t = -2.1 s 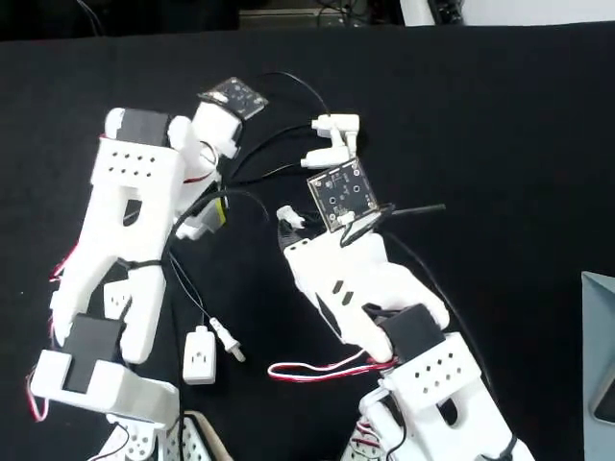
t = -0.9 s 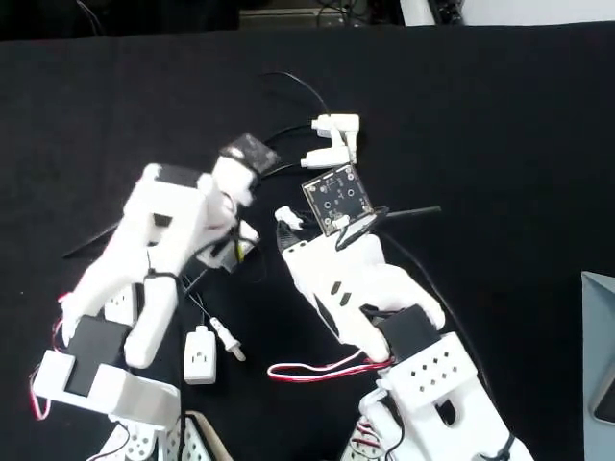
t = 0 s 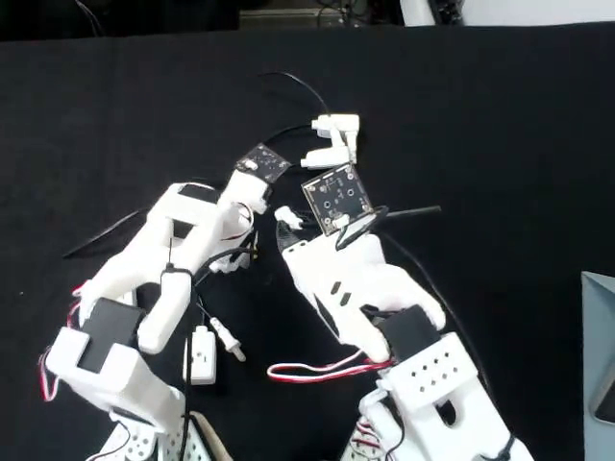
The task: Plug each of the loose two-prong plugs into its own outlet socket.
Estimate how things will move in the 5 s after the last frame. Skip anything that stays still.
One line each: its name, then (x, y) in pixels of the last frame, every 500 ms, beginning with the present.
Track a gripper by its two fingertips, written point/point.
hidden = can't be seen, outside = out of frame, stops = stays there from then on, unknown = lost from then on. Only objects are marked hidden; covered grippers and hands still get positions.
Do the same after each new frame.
white two-prong plug with black cord: (288, 218) (288, 218) (288, 218) (289, 219) (289, 219) (289, 219) (289, 219) (274, 235) (256, 245) (250, 247) (252, 249)
white outlet socket with black cord: (232, 254) (232, 262) (229, 269) (217, 269) (217, 269) (226, 268) (241, 269) stops
left gripper: (252, 260)/(229, 247) (253, 271)/(228, 253) (250, 274)/(224, 256) (234, 246)/(209, 242) (234, 267)/(209, 255) (244, 270)/(219, 254) (250, 274)/(230, 255) (208, 242)/(183, 231) (173, 243)/(161, 241) (168, 243)/(158, 241) (168, 243)/(158, 241)
right gripper: (281, 224)/(297, 214) (281, 224)/(297, 214) (281, 224)/(297, 214) (281, 225)/(297, 215) (281, 225)/(297, 215) (281, 225)/(297, 215) (281, 225)/(297, 215) (266, 241)/(283, 231) (250, 253)/(265, 242) (245, 255)/(260, 244) (245, 258)/(260, 247)

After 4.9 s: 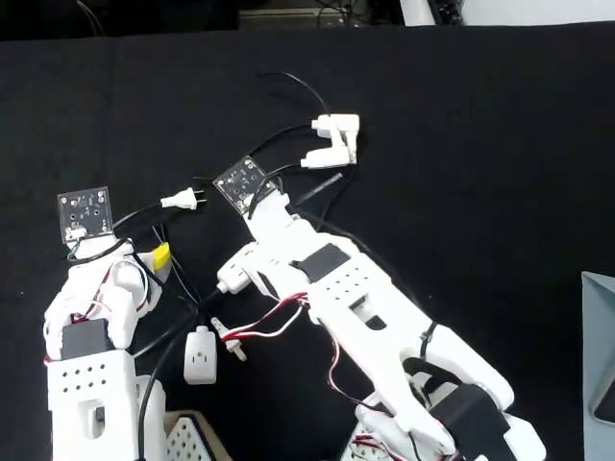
white outlet socket with black cord: (241, 269) (240, 270) (240, 270) (240, 270) (239, 271) (241, 267) (255, 245) (269, 222) (294, 188) (348, 153) (368, 177)
left gripper: (168, 243)/(158, 241) (168, 243)/(158, 241) (168, 243)/(158, 241) (168, 243)/(158, 241) (168, 243)/(158, 241) (168, 243)/(157, 241) (166, 243)/(156, 241) (165, 243)/(154, 241) (163, 243)/(153, 241) (163, 243)/(153, 241) (149, 243)/(139, 241)
right gripper: (246, 257)/(260, 246) (242, 262)/(257, 250) (243, 265)/(258, 252) (243, 266)/(258, 253) (243, 266)/(258, 254) (246, 263)/(261, 250) (261, 243)/(276, 230) (276, 223)/(291, 210) (304, 192)/(317, 179) (362, 158)/(371, 143) (342, 189)/(359, 169)

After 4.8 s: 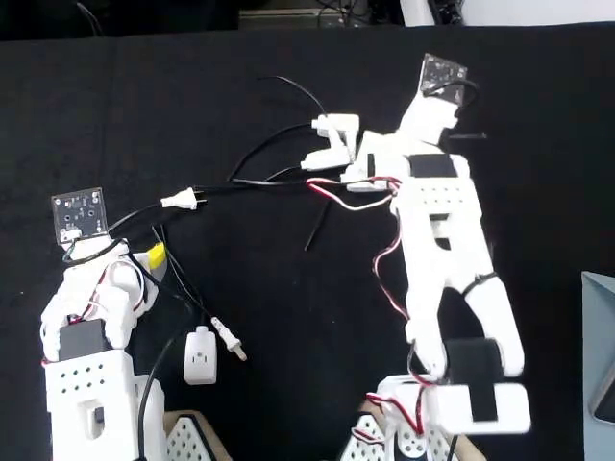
white two-prong plug with black cord: (227, 338) (227, 338) (227, 338) (227, 338) (225, 340) (218, 344) (226, 306) (240, 257) (247, 253) (249, 258) (277, 239)
left gripper: (163, 243)/(153, 241) (128, 242)/(117, 242) (125, 247)/(115, 248) (123, 252)/(113, 253) (121, 257)/(112, 258) (122, 258)/(112, 259) (132, 255)/(122, 254) (174, 233)/(147, 230) (233, 213)/(180, 208) (234, 223)/(182, 216) (229, 278)/(168, 260)
right gripper: (379, 174)/(387, 156) (287, 212)/(317, 189) (261, 259)/(289, 238) (234, 306)/(260, 287) (212, 344)/(235, 329) (209, 347)/(227, 335) (219, 310)/(235, 299) (234, 264)/(250, 253) (239, 260)/(257, 251) (239, 264)/(257, 254) (266, 244)/(285, 236)

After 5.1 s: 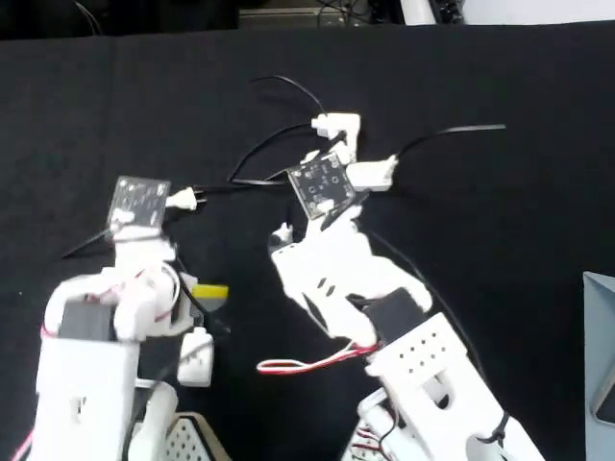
white outlet socket with black cord: (196, 357) (191, 357) (173, 350) (177, 311) (205, 262) (229, 277) (229, 313) (223, 324) (223, 324) (201, 317) (203, 268)
white two-prong plug with black cord: (183, 200) (183, 200) (183, 200) hidden hidden hidden hidden (183, 170) stops
left gripper: (228, 291)/(165, 271) (223, 326)/(157, 327) (206, 324)/(158, 327) (210, 285)/(164, 292) (237, 238)/(192, 244) (264, 226)/(212, 226) (259, 258)/(207, 254) (249, 293)/(205, 288) (245, 287)/(212, 285) (229, 287)/(202, 280) (223, 250)/(197, 241)

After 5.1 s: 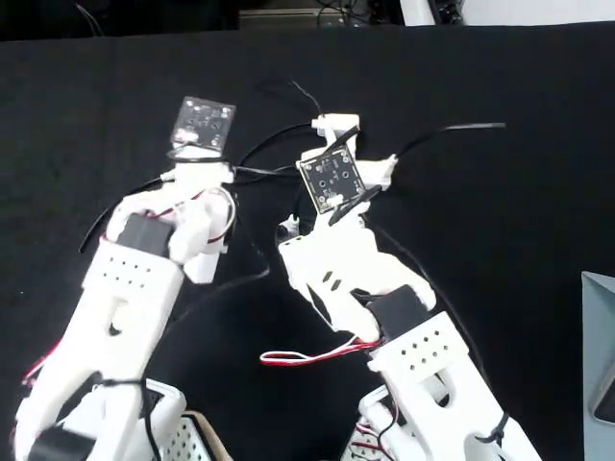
white two-prong plug with black cord: (290, 227) (290, 227) (309, 217) (313, 215) (313, 215) (313, 215) (313, 215) (313, 215) (313, 215) (293, 227) (258, 247)
white outlet socket with black cord: (205, 256) (234, 286) (239, 292) (239, 292) (223, 286) (206, 269) (192, 265) (203, 264) (213, 263) stops
left gripper: (223, 240)/(196, 231) (226, 229)/(166, 222) (261, 288)/(202, 266) (275, 323)/(220, 293) (244, 295)/(210, 281) (224, 267)/(192, 261) (214, 255)/(181, 251) (225, 259)/(193, 251) (237, 263)/(206, 250) (214, 260)/(188, 249) (168, 252)/(150, 247)
right gripper: (280, 230)/(300, 224) (280, 230)/(300, 224) (297, 221)/(317, 215) (303, 218)/(323, 212) (303, 218)/(323, 212) (303, 218)/(323, 212) (303, 218)/(323, 212) (303, 218)/(323, 212) (303, 218)/(323, 212) (283, 232)/(302, 224) (249, 255)/(266, 243)

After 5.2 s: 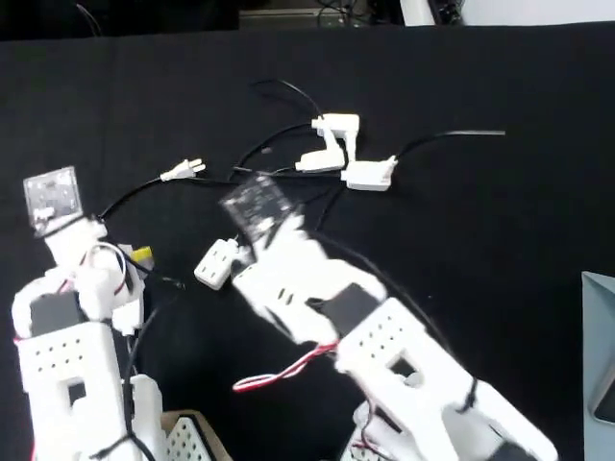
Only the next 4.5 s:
white two-prong plug with black cord: (244, 255) (216, 259) (199, 261) (200, 260) hidden hidden (251, 191) hidden hidden hidden
right gripper: (235, 264)/(252, 251) (210, 268)/(225, 254) (194, 269)/(209, 255) (197, 270)/(211, 256) (203, 271)/(218, 256) (218, 254)/(233, 239) (248, 196)/(266, 185) (259, 191)/(277, 181) (271, 186)/(288, 177) (282, 200)/(299, 190)

